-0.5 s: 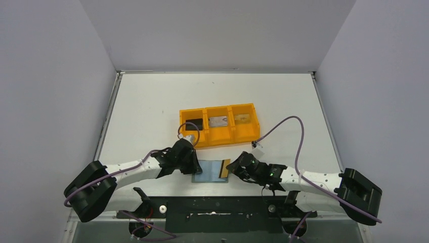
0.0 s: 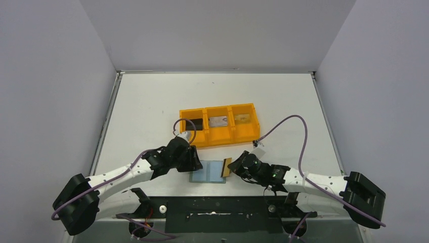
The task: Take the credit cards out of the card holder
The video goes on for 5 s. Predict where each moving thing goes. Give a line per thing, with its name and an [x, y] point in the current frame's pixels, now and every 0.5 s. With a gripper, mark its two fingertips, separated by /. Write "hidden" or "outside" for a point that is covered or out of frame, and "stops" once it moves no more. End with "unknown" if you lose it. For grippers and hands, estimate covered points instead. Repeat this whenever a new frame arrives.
gold card with black stripe: [227, 167] [227, 156] [227, 144] [246, 125] [238, 126] [238, 125] [236, 128] [232, 129] [234, 121] hidden hidden
robot's left gripper: [195, 168]/[202, 167] [183, 161]/[194, 159] [165, 144]/[183, 143] [161, 143]/[178, 142] stops
robot's right gripper: [229, 166]/[229, 166] [222, 163]/[222, 163] [227, 146]/[227, 146] [252, 123]/[252, 123] [237, 126]/[237, 126] [240, 123]/[240, 123] [237, 126]/[237, 126] [235, 131]/[235, 131] [235, 116]/[235, 116] stops

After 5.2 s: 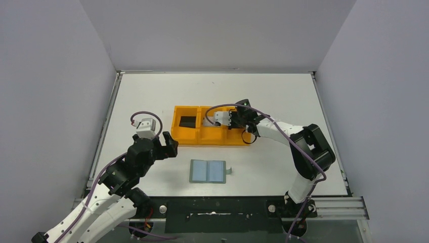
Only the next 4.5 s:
robot's left gripper: [159, 143]/[177, 142] [159, 143]/[177, 142] [159, 143]/[177, 142] [157, 142]/[175, 140] [153, 143]/[171, 140] [152, 143]/[170, 139] [152, 143]/[170, 140] [153, 143]/[171, 140] [156, 145]/[174, 142] [145, 137]/[164, 131]
robot's right gripper: [235, 118]/[235, 118] [235, 123]/[235, 119] [226, 114]/[234, 105] [208, 150]/[219, 150] [190, 165]/[205, 165] [192, 170]/[206, 169] [197, 169]/[204, 169] [196, 167]/[208, 167] [210, 162]/[229, 163] [249, 130]/[270, 136]

